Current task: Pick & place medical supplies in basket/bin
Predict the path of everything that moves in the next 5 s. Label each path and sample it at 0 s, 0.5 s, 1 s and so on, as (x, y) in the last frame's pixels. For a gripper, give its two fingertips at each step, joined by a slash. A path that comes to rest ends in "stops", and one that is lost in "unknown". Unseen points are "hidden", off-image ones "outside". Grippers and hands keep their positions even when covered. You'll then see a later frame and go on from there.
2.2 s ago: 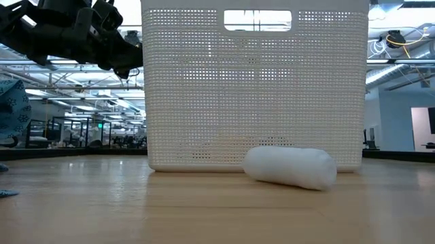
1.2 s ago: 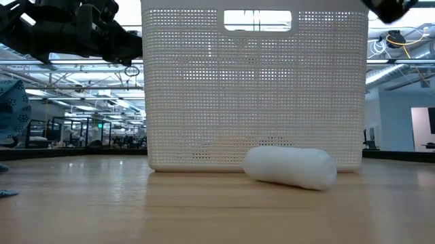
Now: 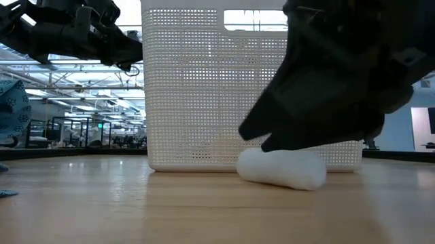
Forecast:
white gauze roll: (281, 169) (294, 167) (293, 163) (286, 131) hidden hidden hidden hidden hidden hidden hidden
robot's left gripper: (158, 52)/(158, 51) (158, 51)/(158, 51) (158, 51)/(158, 51) (158, 51)/(158, 51) (158, 51)/(158, 51) (158, 51)/(158, 50) (160, 40)/(159, 40) stops
robot's right gripper: (240, 167)/(261, 176) (276, 190)/(295, 187) (297, 210)/(307, 205) (294, 150)/(296, 152) outside outside outside outside (360, 10)/(358, 12) outside (268, 31)/(268, 32)

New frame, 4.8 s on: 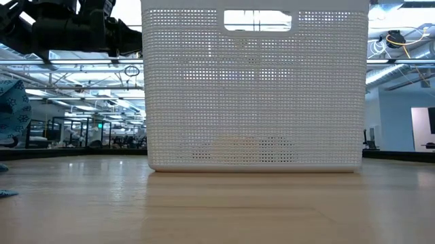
robot's right gripper: (285, 18)/(285, 19) (260, 63)/(260, 63) (254, 104)/(253, 105) (260, 131)/(259, 131) (271, 141)/(270, 141) (275, 141)/(274, 142) (274, 141)/(272, 142) (272, 130)/(268, 130) (269, 81)/(267, 82) outside/(297, 0) (338, 1)/(338, 1)

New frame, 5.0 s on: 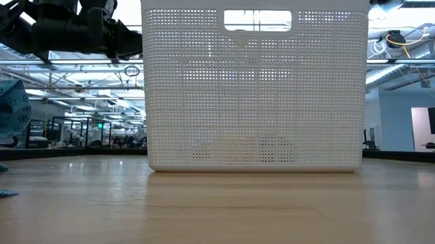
robot's left gripper: (161, 43)/(161, 42) (160, 42)/(160, 42) (132, 35)/(132, 34) (131, 51)/(131, 51) (120, 30)/(120, 30) (117, 41)/(117, 41) (119, 50)/(119, 50) stops
robot's right gripper: (338, 1)/(338, 1) (355, 22)/(355, 22) (356, 19)/(356, 19) (337, 64)/(337, 64) (346, 46)/(346, 46) (340, 60)/(340, 60) (338, 68)/(338, 68) (339, 65)/(339, 65) (340, 60)/(340, 60) stops

